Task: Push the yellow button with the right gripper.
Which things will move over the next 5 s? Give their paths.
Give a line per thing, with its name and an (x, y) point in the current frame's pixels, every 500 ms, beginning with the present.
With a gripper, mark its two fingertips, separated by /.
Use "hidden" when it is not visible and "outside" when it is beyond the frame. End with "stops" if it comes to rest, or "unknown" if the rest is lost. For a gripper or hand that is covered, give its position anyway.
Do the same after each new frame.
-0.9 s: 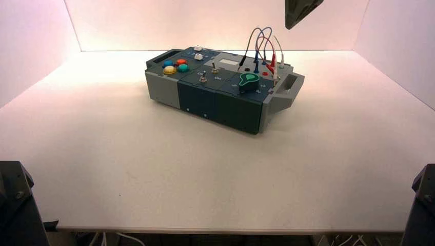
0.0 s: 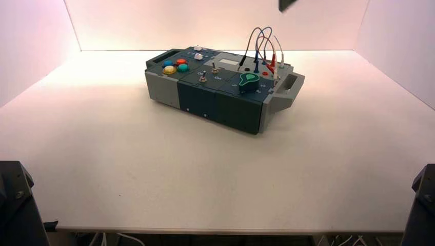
robot's left gripper: outside outside outside outside outside outside outside outside outside outside (100, 5)/(101, 5)
robot's right gripper: (284, 6)/(284, 6) outside outside outside (183, 30)/(183, 30) (172, 52)/(172, 52) (167, 59)/(167, 59) (168, 63)/(168, 63) (168, 55)/(168, 55) (182, 50)/(182, 50) (212, 42)/(212, 42)

